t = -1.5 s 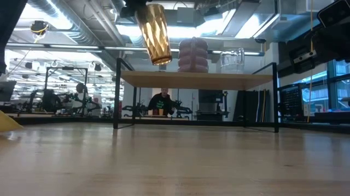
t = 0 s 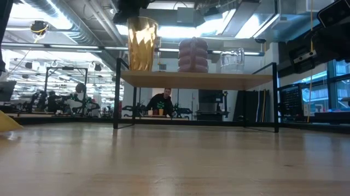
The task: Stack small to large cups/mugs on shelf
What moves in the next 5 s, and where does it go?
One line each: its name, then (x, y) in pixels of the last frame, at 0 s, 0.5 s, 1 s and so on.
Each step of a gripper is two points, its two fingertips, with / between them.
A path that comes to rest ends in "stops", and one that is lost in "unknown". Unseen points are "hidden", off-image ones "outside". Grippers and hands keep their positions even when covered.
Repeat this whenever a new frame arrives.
tall amber textured tumbler: (142, 45) (143, 44) (144, 44) (145, 45) (145, 44) (150, 46) stops
robot's left gripper: (137, 31)/(138, 30) (142, 29)/(142, 28) (143, 29)/(143, 28) (143, 29)/(144, 28) (143, 32)/(143, 32) (148, 30)/(148, 30) (149, 31)/(150, 30) (146, 26)/(147, 24) outside outside outside

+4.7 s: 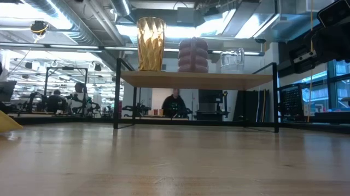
robot's left gripper: outside (83, 7)/(81, 2) (71, 42)/(68, 37) (73, 62)/(71, 59) stops

